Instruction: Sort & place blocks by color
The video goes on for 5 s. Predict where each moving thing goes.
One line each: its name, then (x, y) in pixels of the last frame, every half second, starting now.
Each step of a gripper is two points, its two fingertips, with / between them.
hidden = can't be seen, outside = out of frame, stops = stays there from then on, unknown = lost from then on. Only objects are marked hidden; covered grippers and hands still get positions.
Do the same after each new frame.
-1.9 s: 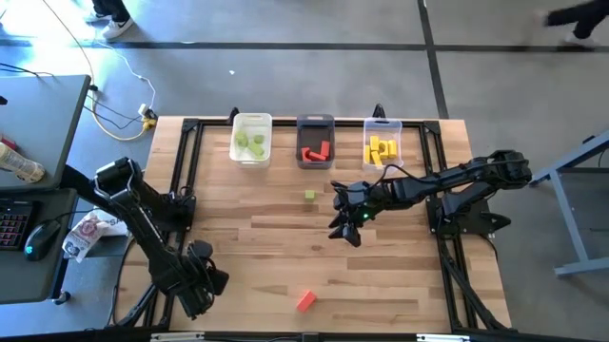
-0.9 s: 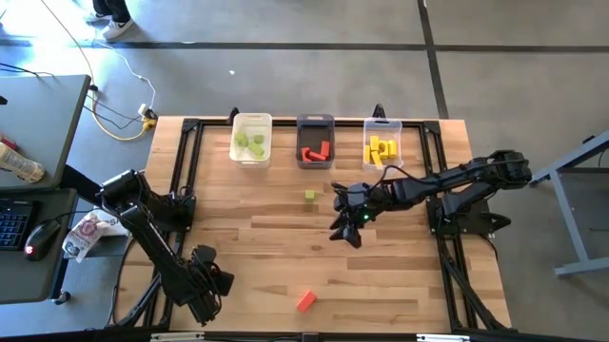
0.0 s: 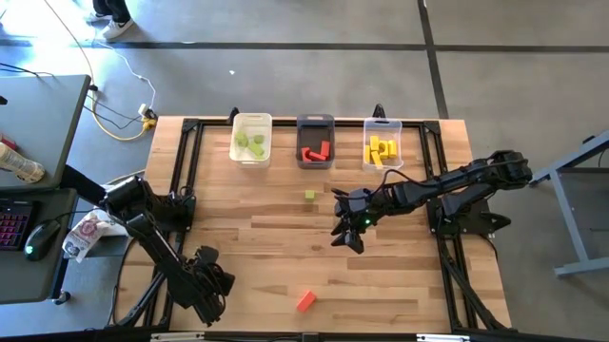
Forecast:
small red block: hidden hidden hidden (233, 244) (255, 219) (282, 210) (296, 178) (304, 147) stops
robot's left gripper: (202, 268)/(212, 272) (204, 269)/(209, 272) (214, 262)/(218, 265) (231, 243)/(235, 246) (249, 216)/(252, 220) (283, 204)/(285, 210) (297, 175)/(299, 180) (302, 145)/(305, 150) (302, 141)/(305, 146) (302, 144)/(305, 149) (301, 141)/(307, 151)
robot's right gripper: (332, 245)/(332, 235) (332, 245)/(332, 236) (332, 245)/(332, 236) (332, 245)/(332, 236) (331, 245)/(331, 235) (325, 244)/(323, 234) (325, 243)/(323, 233) (322, 237)/(321, 227) (322, 236)/(321, 226) stops

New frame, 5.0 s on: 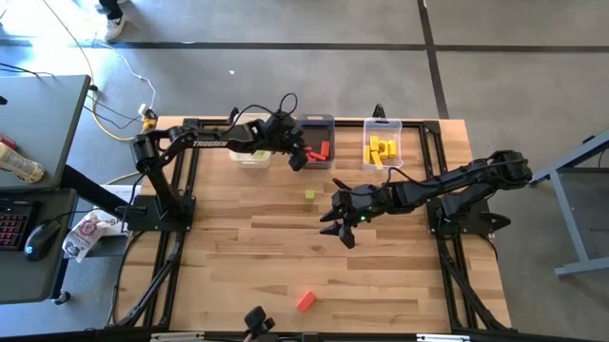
green block: (309, 195) (309, 195) (309, 195) (309, 195) (309, 195) (309, 195) (309, 195) (309, 195) (309, 195) (308, 197) (304, 208)
robot's left gripper: (301, 141)/(307, 151) (293, 136)/(299, 148) (270, 142)/(275, 156) (255, 170)/(258, 184) (255, 190)/(258, 204) (255, 197)/(257, 211) (255, 197)/(257, 211) (255, 197)/(258, 211) (256, 197)/(259, 210) (257, 195)/(260, 209) (261, 194)/(263, 209)
robot's right gripper: (320, 232)/(320, 222) (317, 220)/(319, 208) (311, 209)/(313, 194) (309, 186)/(312, 173) (304, 182)/(307, 167) (301, 195)/(304, 181) (305, 201)/(307, 188) (308, 200)/(311, 188) (309, 201)/(312, 189) (308, 201)/(310, 196) (303, 212)/(304, 207)

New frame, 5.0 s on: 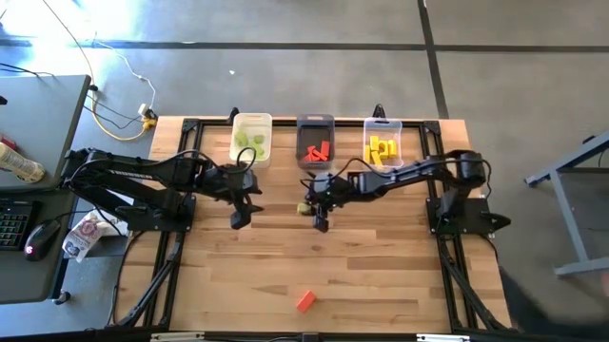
green block: (304, 208) (299, 207) (294, 200) (293, 194) (292, 193) (291, 192) (272, 174) (258, 153) stops
robot's left gripper: (261, 194)/(263, 209) (270, 194)/(270, 209) (280, 188)/(280, 203) (289, 185)/(289, 201) (291, 187)/(291, 199) (290, 190)/(290, 196) (276, 173)/(278, 179) (256, 151)/(260, 156) (247, 148)/(251, 151) (244, 149)/(248, 153) (241, 147)/(250, 154)
robot's right gripper: (303, 212)/(304, 207) (299, 212)/(299, 206) (295, 206)/(295, 199) (291, 199)/(291, 192) (291, 199)/(291, 192) (291, 199)/(292, 188) (294, 208)/(295, 194) (297, 223)/(295, 209) (299, 231)/(296, 217) (304, 246)/(300, 231) (311, 257)/(306, 242)

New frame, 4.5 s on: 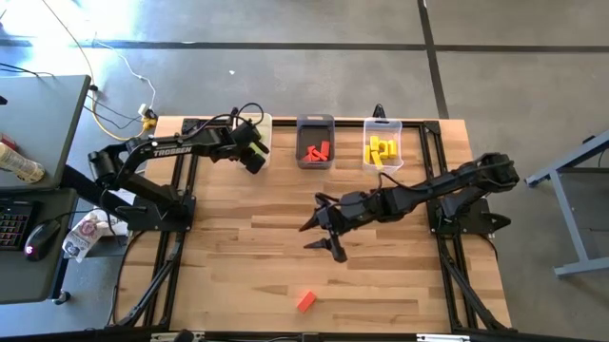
red rectangular block: (305, 301) (305, 301) (305, 301) (305, 301) (305, 301) (305, 301) (305, 301) (305, 301) (305, 301) (304, 295) (301, 286)
robot's left gripper: (244, 149)/(248, 153) (241, 147)/(250, 154) (247, 153)/(256, 162) (252, 157)/(261, 167) (256, 180)/(262, 192) (257, 191)/(262, 204) stops
robot's right gripper: (304, 246)/(300, 231) (311, 257)/(306, 242) (315, 266)/(308, 251) (314, 276)/(305, 261) (311, 285)/(301, 271) (310, 296)/(301, 283) (311, 301)/(302, 289) (314, 305)/(305, 294) (314, 305)/(305, 295) (313, 304)/(307, 297) (310, 300)/(306, 294)

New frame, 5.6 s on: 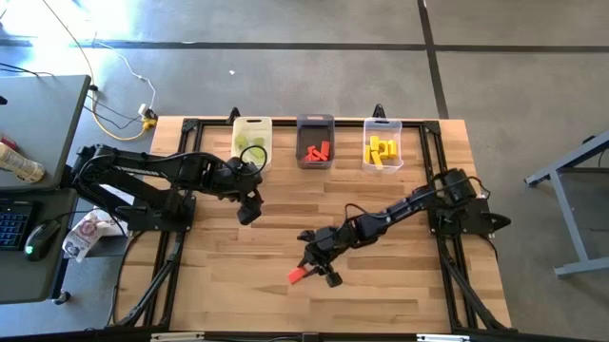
red rectangular block: (297, 275) (297, 237) (301, 188) (308, 155) (314, 146) (317, 150) (320, 151) stops
robot's left gripper: (257, 188)/(263, 201) (258, 187)/(263, 201) (258, 186)/(262, 201) (263, 197)/(265, 212) (271, 221)/(270, 236) (264, 220)/(263, 234) (252, 214)/(250, 228) (248, 205)/(246, 219) (248, 197)/(247, 211) (247, 191)/(248, 205) (247, 191)/(248, 205)
robot's right gripper: (303, 277)/(300, 271) (302, 242)/(301, 235) (303, 193)/(304, 186) (313, 156)/(316, 151) (317, 151)/(320, 147) (316, 152)/(322, 144) (314, 151)/(321, 142) (321, 171)/(326, 159) (341, 188)/(344, 174) (366, 184)/(371, 171) (370, 191)/(375, 178)

